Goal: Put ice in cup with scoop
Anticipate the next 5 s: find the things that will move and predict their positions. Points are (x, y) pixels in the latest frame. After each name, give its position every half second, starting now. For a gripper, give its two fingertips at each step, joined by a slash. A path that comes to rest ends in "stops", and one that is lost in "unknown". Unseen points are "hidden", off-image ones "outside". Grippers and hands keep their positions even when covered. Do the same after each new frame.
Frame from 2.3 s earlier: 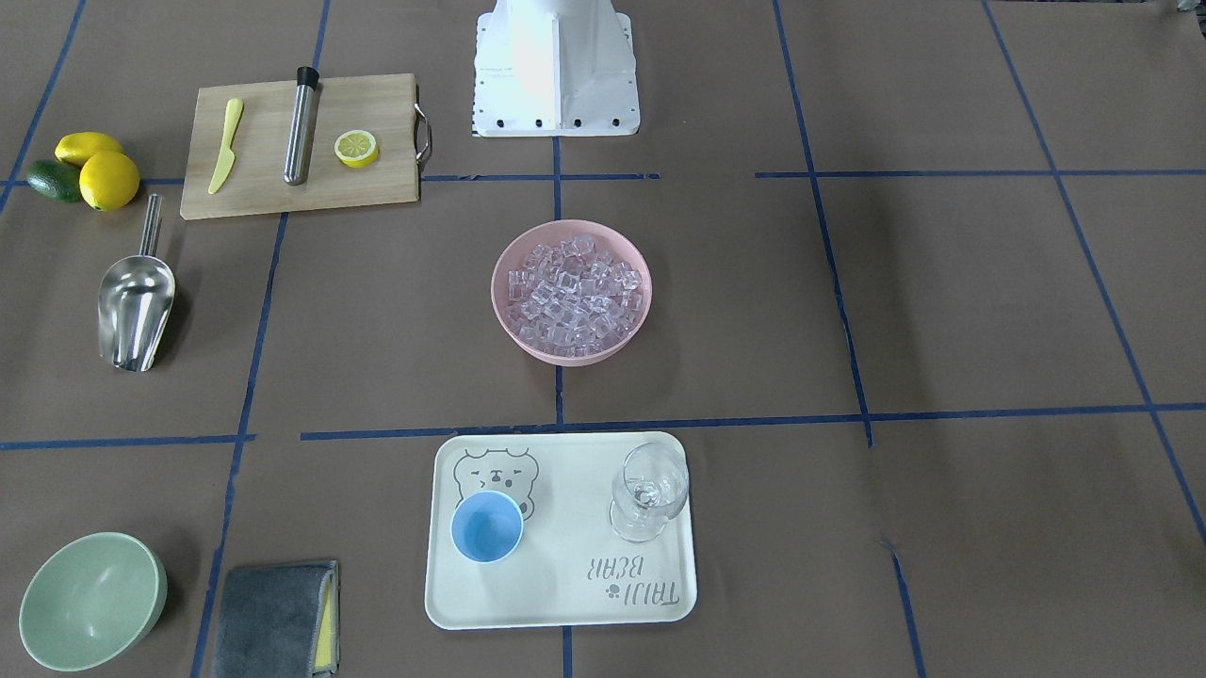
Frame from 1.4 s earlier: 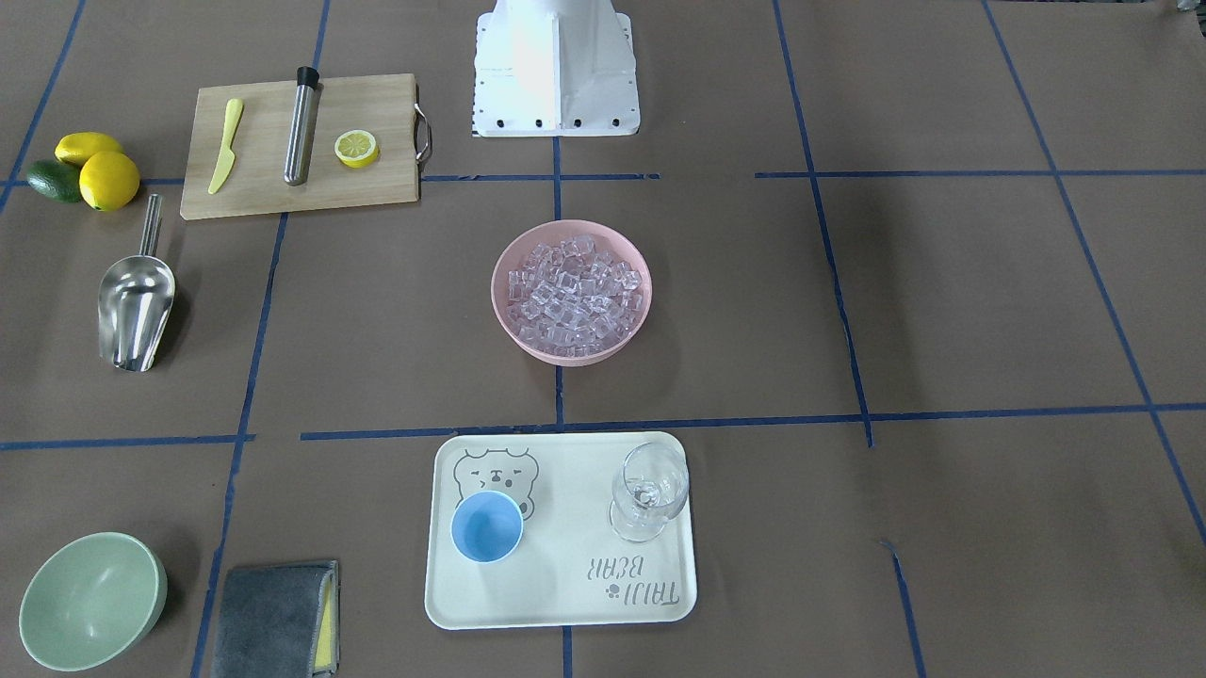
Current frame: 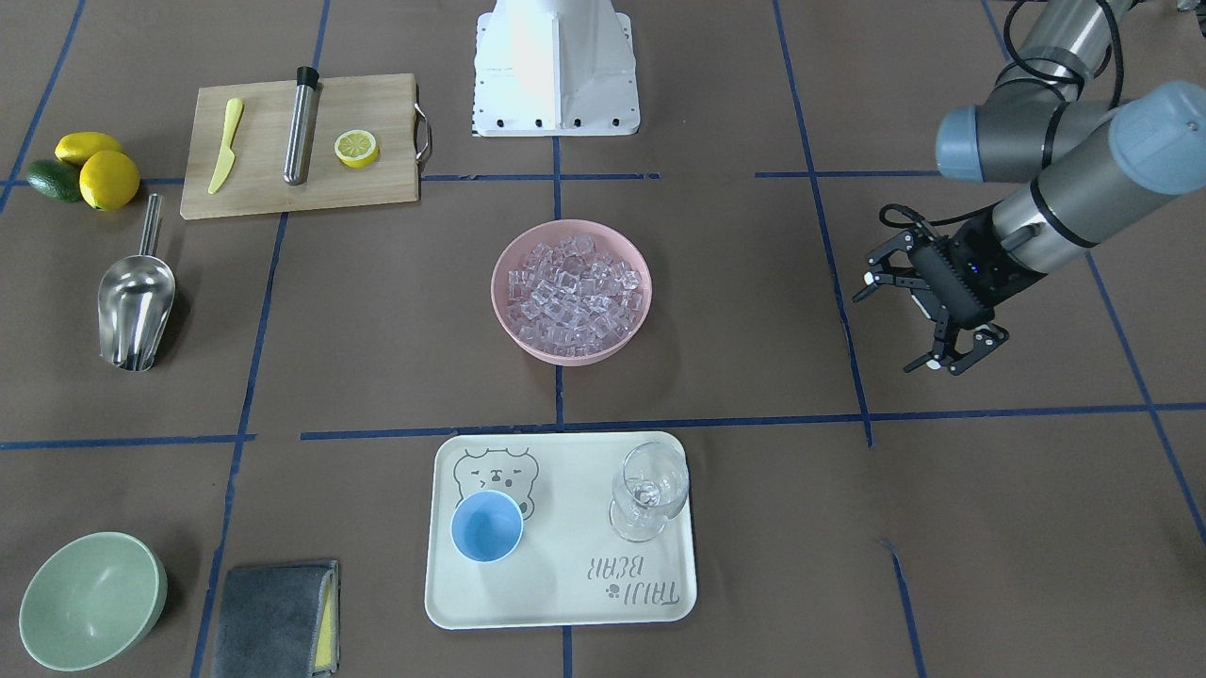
robot's left gripper: (904, 366)/(858, 303) (823, 349)/(793, 284) (807, 346)/(781, 279) (796, 340)/(773, 274) (785, 337)/(764, 271) (783, 343)/(762, 278) stops
robot's right gripper: outside (35, 293)/outside (101, 263)/(30, 272) (148, 236)/(80, 241) (182, 230)/(117, 234) (182, 233)/(125, 235) (179, 236)/(133, 238) (170, 237)/(148, 238) (170, 236)/(154, 237) (106, 240)/(88, 247) (56, 248)/(35, 258)

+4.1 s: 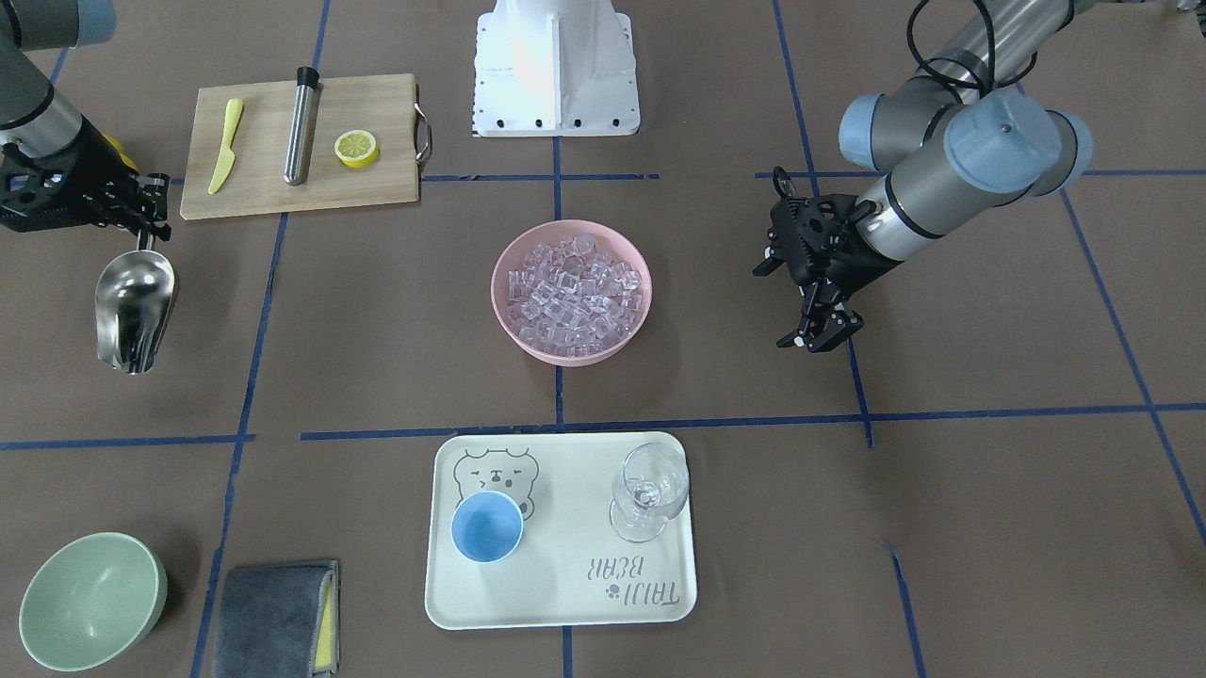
metal scoop: (136, 298) (130, 296) (124, 294) (119, 292) (187, 282) (258, 271) (328, 261) (375, 253) (412, 249) (438, 245) (462, 241)
robot's left gripper: (780, 344)/(758, 279) (778, 344)/(756, 280) (776, 344)/(754, 280) (776, 345)/(754, 280) (777, 347)/(755, 283) (756, 340)/(738, 277) (719, 330)/(707, 271) (685, 320)/(676, 262) (671, 322)/(663, 264) (666, 321)/(658, 264) (661, 319)/(654, 261)
robot's right gripper: (164, 236)/(149, 238) (78, 244)/(59, 252) (63, 252)/(42, 262) (88, 264)/(70, 274) (115, 273)/(99, 284) (205, 250)/(192, 263) (244, 224)/(233, 237) (306, 223)/(299, 236) (338, 212)/(331, 225) (375, 211)/(370, 225) (391, 206)/(387, 220)

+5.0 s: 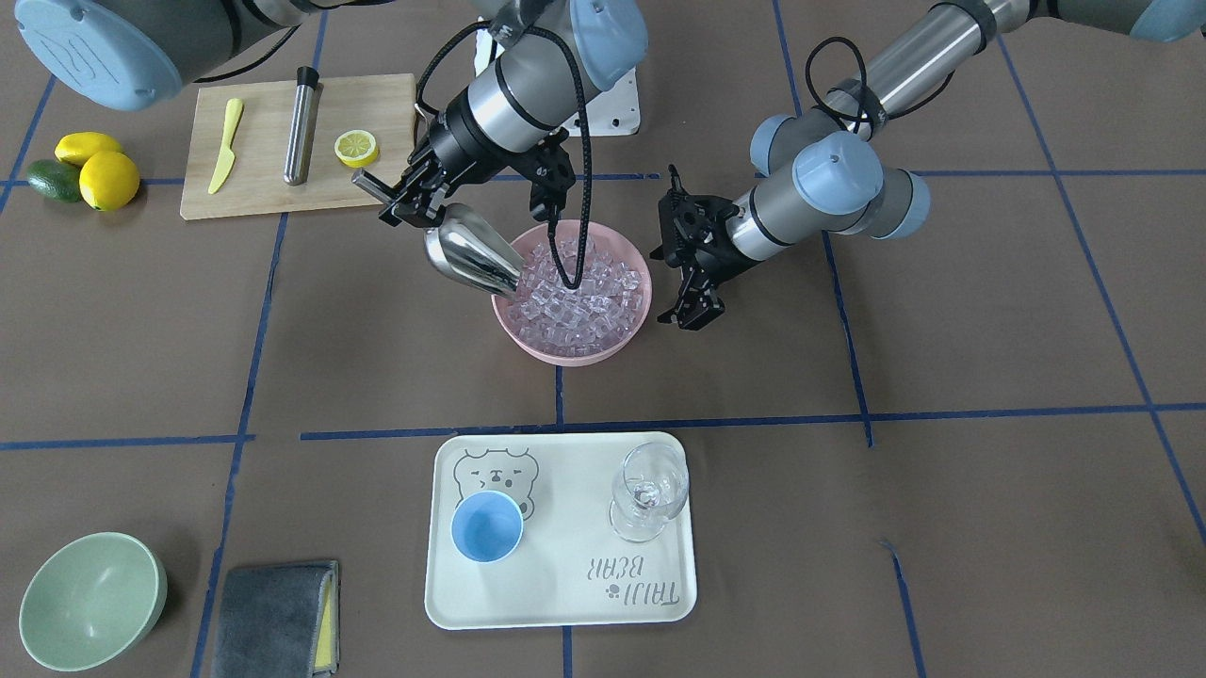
metal scoop: (462, 241) (464, 242) (467, 243) (473, 243) (481, 243) (488, 243) (497, 247) (504, 254) (512, 263) (513, 272) (510, 280)
robot's right gripper: (390, 206)/(387, 220) (392, 205)/(389, 219) (392, 206)/(390, 220) (411, 209)/(410, 223) (419, 206)/(419, 220) (419, 210)/(419, 223) (428, 215)/(429, 228) (432, 223)/(433, 236) (443, 240)/(445, 253) (445, 260)/(446, 272) (441, 273)/(442, 285)

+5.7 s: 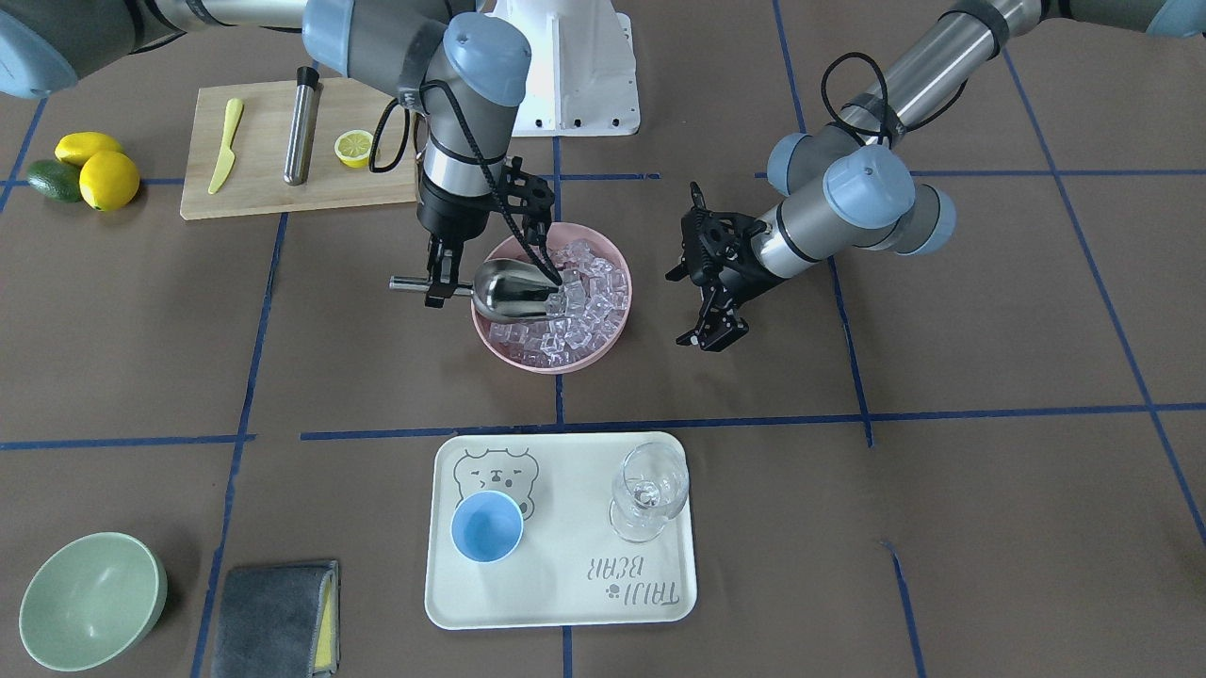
metal scoop: (505, 290) (508, 289) (514, 287) (525, 284) (505, 293) (440, 320) (374, 346) (374, 394) (380, 443) (397, 468) (421, 462)
portion of clear ice cubes: (550, 294) (549, 292) (548, 289) (547, 287) (521, 299) (458, 329) (395, 359) (392, 406) (394, 453) (411, 477) (436, 475)
robot's left gripper: (679, 340)/(670, 282) (684, 344)/(674, 286) (690, 349)/(679, 290) (695, 353)/(683, 294) (704, 354)/(691, 295) (779, 372)/(754, 312) (926, 414)/(873, 357) (1137, 424)/(1052, 379) outside/(1180, 375) outside outside
robot's right gripper: (434, 291)/(434, 303) (437, 297)/(436, 308) (449, 295)/(448, 307) (458, 293)/(457, 305) (449, 293)/(447, 306) (405, 292)/(400, 306) (315, 313)/(303, 327) (283, 355)/(267, 367) (313, 380)/(296, 391) (351, 380)/(334, 390) (379, 361)/(363, 371)

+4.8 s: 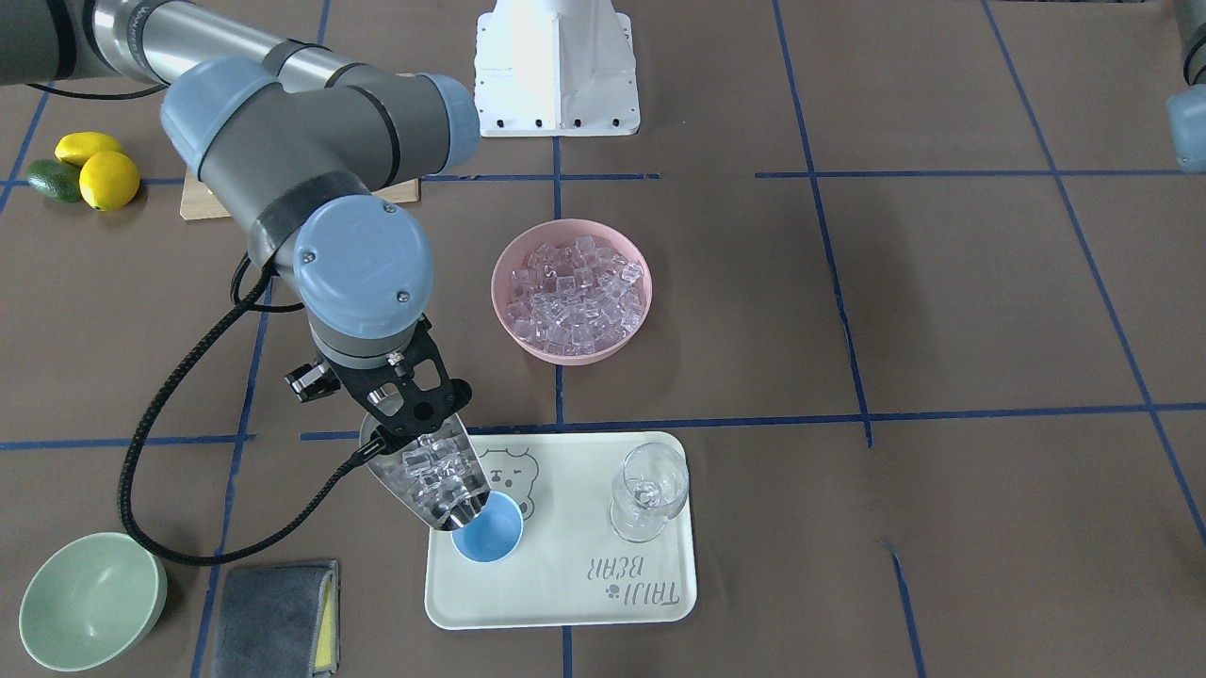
metal scoop: (418, 463) (427, 461) (430, 456) (430, 451) (430, 445) (428, 437) (356, 432) (274, 420) (173, 395) (73, 369) (27, 349)
portion of clear ice cubes: (433, 473) (442, 480) (451, 488) (462, 498) (473, 509) (488, 525) stops
robot's left gripper: outside outside outside outside outside outside outside outside/(1194, 329) outside/(1195, 307) outside outside
robot's right gripper: (368, 366)/(352, 376) (386, 357)/(369, 366) (391, 346)/(373, 354) (394, 337)/(375, 345) (397, 334)/(379, 341) (400, 329)/(382, 336) (372, 323)/(352, 329) (228, 300)/(205, 305) (72, 273)/(48, 277) (31, 274)/(10, 278) (38, 273)/(19, 275)

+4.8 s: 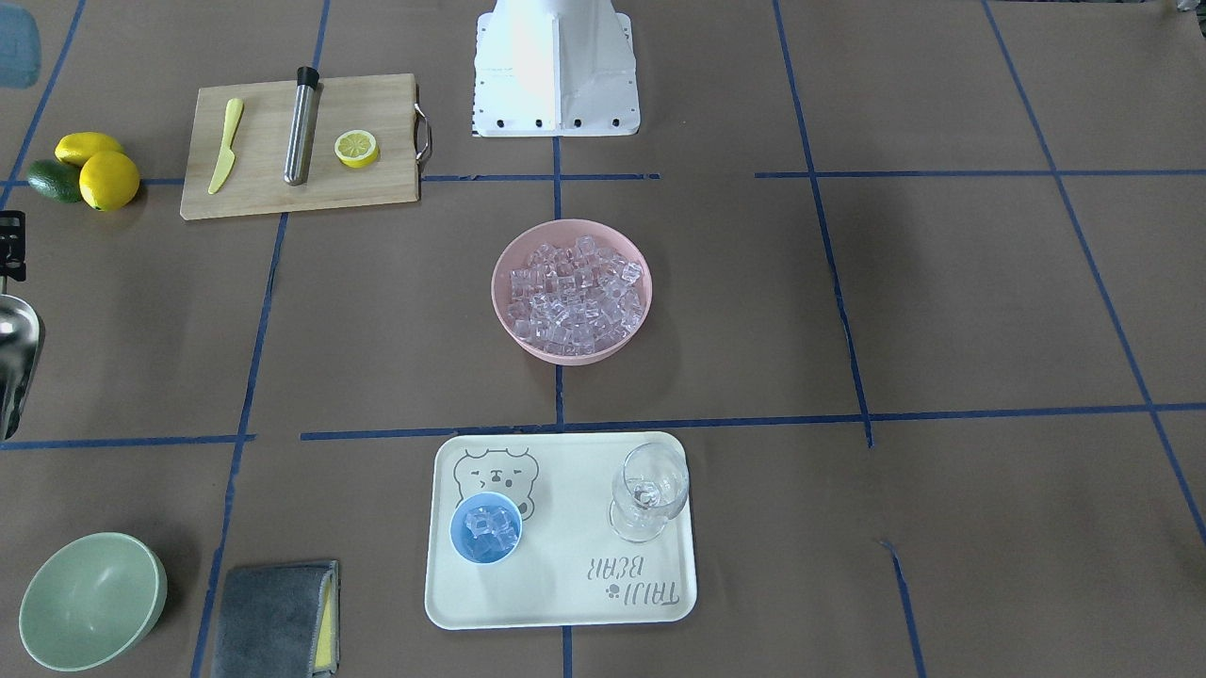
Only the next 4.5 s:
metal scoop: (6, 352) (68, 342) (114, 333) (126, 327) (138, 321) (148, 316) stops
robot's right gripper: (26, 274)/(5, 277) (103, 268)/(86, 269) (156, 262)/(140, 262) (168, 257)/(153, 258) (174, 250)/(158, 250) (176, 247)/(160, 247) (192, 249)/(134, 251) (116, 268)/(40, 274) outside outside

